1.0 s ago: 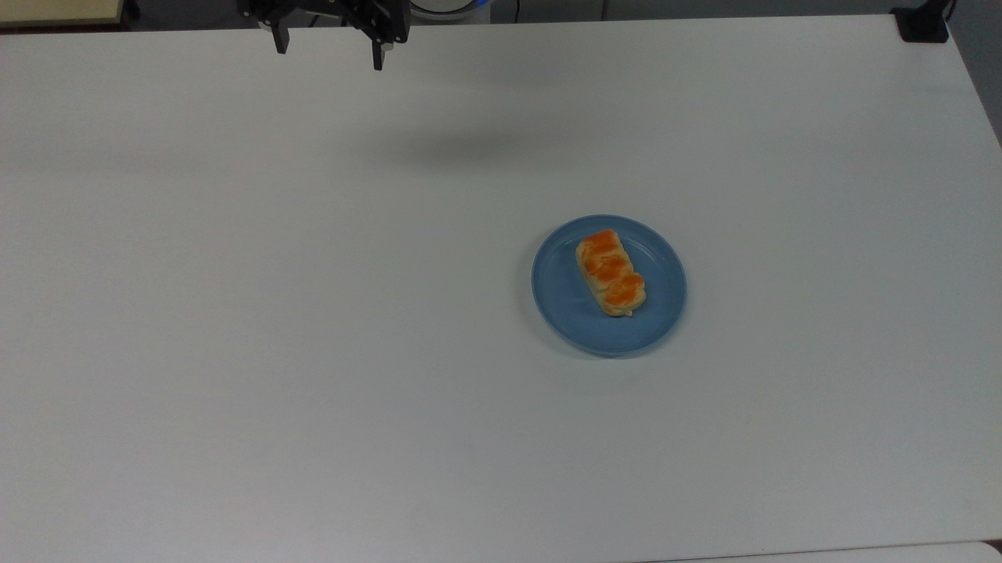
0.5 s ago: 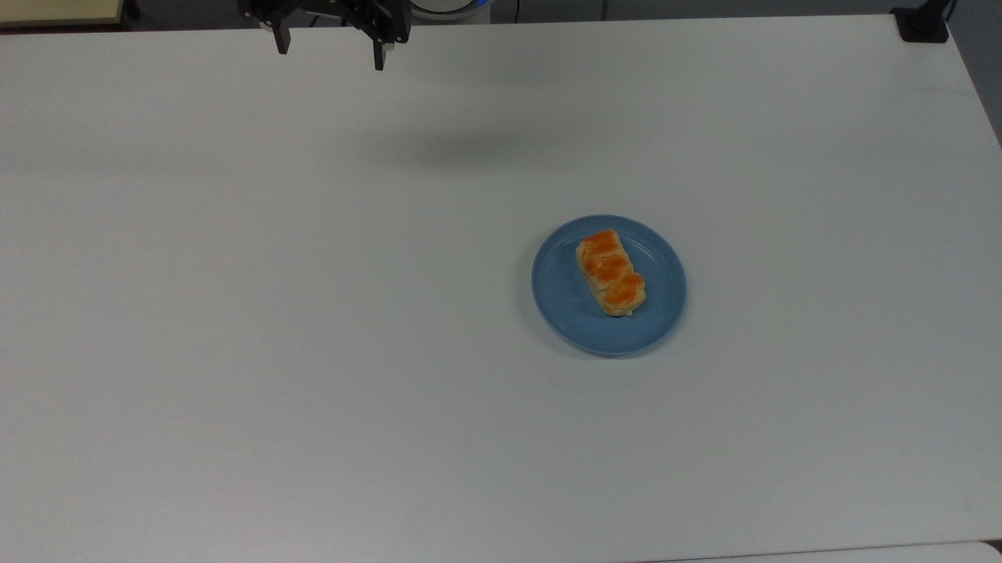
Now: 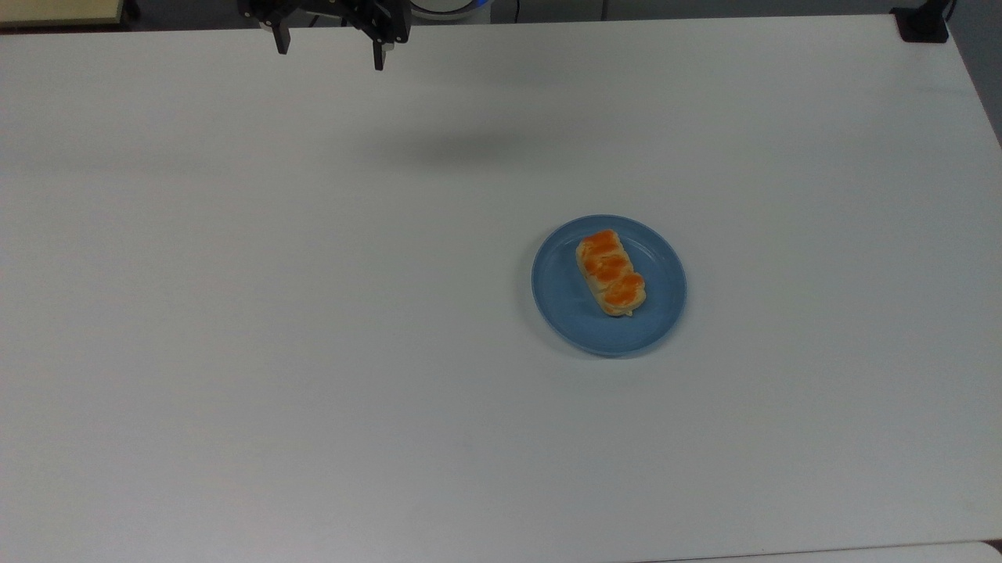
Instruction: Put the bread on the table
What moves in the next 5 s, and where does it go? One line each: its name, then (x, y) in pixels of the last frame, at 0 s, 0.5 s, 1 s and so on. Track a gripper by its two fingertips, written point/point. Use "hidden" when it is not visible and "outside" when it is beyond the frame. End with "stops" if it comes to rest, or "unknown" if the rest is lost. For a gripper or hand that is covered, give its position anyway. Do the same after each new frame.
golden bread roll: (611, 274) (611, 274) (611, 274) (611, 274) (611, 274) (611, 275) (592, 277) (507, 284) (390, 291) (373, 292) (373, 292)
gripper: (294, 55)/(379, 69) (349, 71)/(434, 76) (472, 145)/(553, 140) (557, 221)/(628, 215) (578, 256)/(644, 252) (589, 271)/(649, 267) (606, 277)/(629, 276) (498, 284)/(523, 284) (378, 288)/(411, 291) (352, 285)/(406, 291) (333, 241)/(408, 250)

